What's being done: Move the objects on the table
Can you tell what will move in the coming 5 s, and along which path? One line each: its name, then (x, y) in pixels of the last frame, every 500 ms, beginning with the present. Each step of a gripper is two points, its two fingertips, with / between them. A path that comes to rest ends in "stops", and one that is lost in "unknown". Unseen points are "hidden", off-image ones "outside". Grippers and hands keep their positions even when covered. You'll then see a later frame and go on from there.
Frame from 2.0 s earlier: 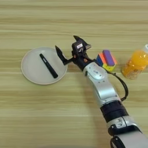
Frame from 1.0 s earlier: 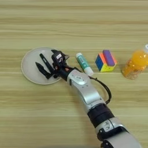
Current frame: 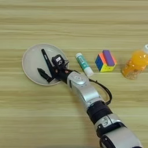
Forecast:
round grey plate: (46, 65) (46, 64) (48, 63) (49, 64) (50, 65) (50, 65) (49, 66) (47, 66) stops
black marker pen: (49, 63) (49, 63) (48, 63) (52, 53) (67, 43) (78, 53) (78, 60) (77, 64) (77, 64) (78, 65) (78, 65)
green and white glue stick: (85, 65) (85, 65) (85, 65) (85, 65) hidden (85, 64) (86, 64) (88, 63) stops
black robot gripper: (37, 68)/(52, 57) (40, 67)/(50, 59) (43, 64)/(48, 61) (50, 54)/(53, 52) (64, 44)/(68, 42) (74, 53)/(78, 51) (74, 60)/(78, 58) (73, 65)/(76, 62) (73, 65)/(77, 62) (71, 64)/(79, 59) (65, 58)/(79, 50)

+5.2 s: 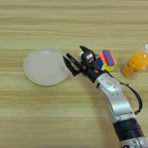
round grey plate: (47, 67) (47, 67) (47, 67) (45, 66) (42, 65) (40, 65) (36, 67) (30, 76) (30, 75) (29, 70) (29, 65)
black robot gripper: (63, 56)/(80, 46) (64, 71)/(81, 61) (59, 79)/(74, 71) (53, 79)/(68, 73) (50, 73)/(63, 70) (52, 71)/(61, 70) (54, 71)/(59, 70) (53, 69)/(55, 68) (54, 70)/(55, 70) (50, 75)/(51, 74) (44, 80)/(46, 78)

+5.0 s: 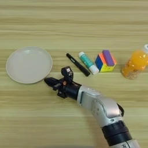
round grey plate: (29, 65) (29, 65) (29, 65) (29, 65) (29, 65) (29, 65) (29, 65) (29, 65) (29, 64) (31, 63) (34, 65)
black marker pen: (78, 65) (78, 65) (78, 65) (78, 65) (78, 65) (78, 65) (70, 59) (58, 53) (38, 67) (35, 72) (37, 74)
green and white glue stick: (89, 63) (89, 63) (90, 63) (91, 62) (92, 61) stops
black robot gripper: (44, 80)/(46, 78) (51, 80)/(54, 77) (62, 76)/(70, 71) (74, 71)/(86, 66) (71, 73)/(86, 65) (72, 71)/(82, 65) (67, 64)/(73, 60) (58, 58)/(61, 55) (39, 72)/(41, 67) (34, 77)/(39, 70) (31, 78)/(40, 67)

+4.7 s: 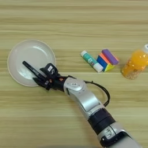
round grey plate: (32, 63) (35, 66) (37, 68) (37, 68) (36, 68) (39, 69) (45, 69) (51, 69) (52, 69) stops
black marker pen: (36, 72) (37, 75) (37, 76) (37, 76) (39, 76) (44, 75) (51, 74) (59, 72) (61, 72) stops
black robot gripper: (33, 78)/(40, 69) (30, 78)/(41, 65) (28, 75)/(42, 59) (31, 62)/(45, 48) (35, 59)/(48, 46) (41, 61)/(54, 46) (49, 54)/(64, 40) (57, 48)/(73, 33) (71, 42)/(90, 29) (87, 37)/(108, 26) (94, 34)/(117, 24)

